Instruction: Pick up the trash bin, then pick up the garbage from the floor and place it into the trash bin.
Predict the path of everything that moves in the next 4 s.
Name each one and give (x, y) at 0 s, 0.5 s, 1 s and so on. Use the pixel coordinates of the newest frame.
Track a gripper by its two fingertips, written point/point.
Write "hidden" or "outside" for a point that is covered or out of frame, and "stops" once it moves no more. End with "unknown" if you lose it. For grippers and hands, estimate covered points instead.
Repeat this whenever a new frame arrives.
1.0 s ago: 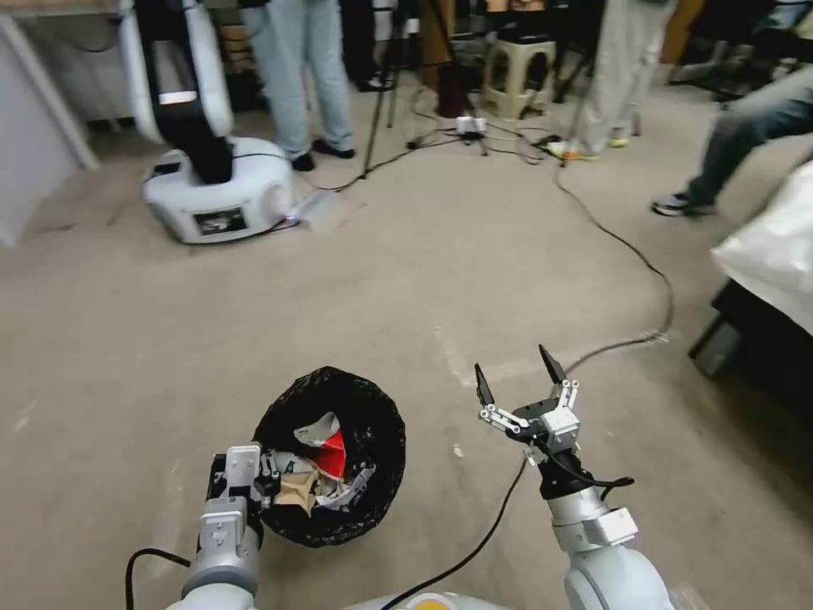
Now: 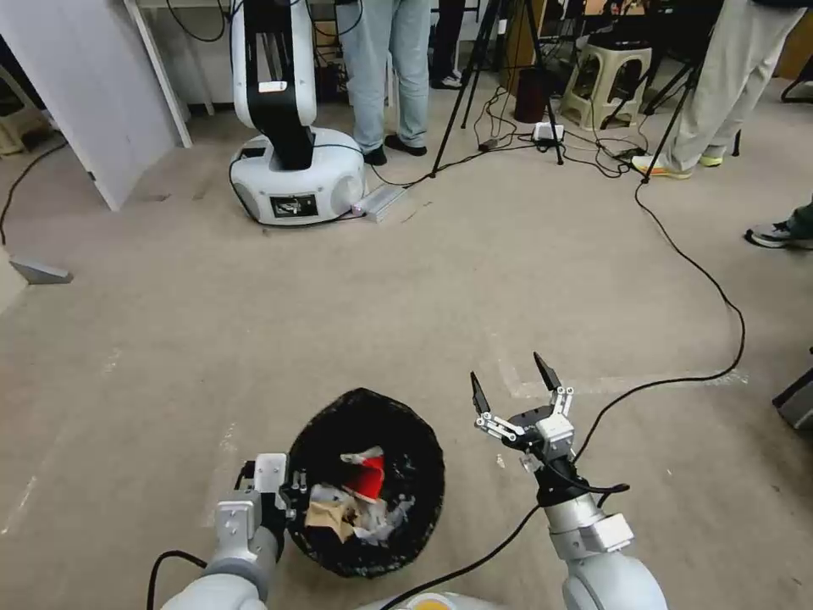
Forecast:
trash bin with black liner: (365, 483) (386, 483) (377, 465) stops
robot's left gripper: (300, 456)/(301, 456) (325, 456)/(326, 456) (321, 444)/(322, 444) (312, 434)/(339, 431) (299, 431)/(349, 427) (286, 417)/(338, 413) (252, 386)/(313, 382) (250, 410)/(317, 411) (250, 410)/(316, 411)
robot's right gripper: (534, 357)/(473, 376) (531, 357)/(470, 378) (519, 360)/(459, 383) (513, 367)/(453, 392) (509, 368)/(450, 393) (507, 371)/(448, 396) (513, 369)/(453, 393) (541, 370)/(477, 383) (542, 370)/(477, 383)

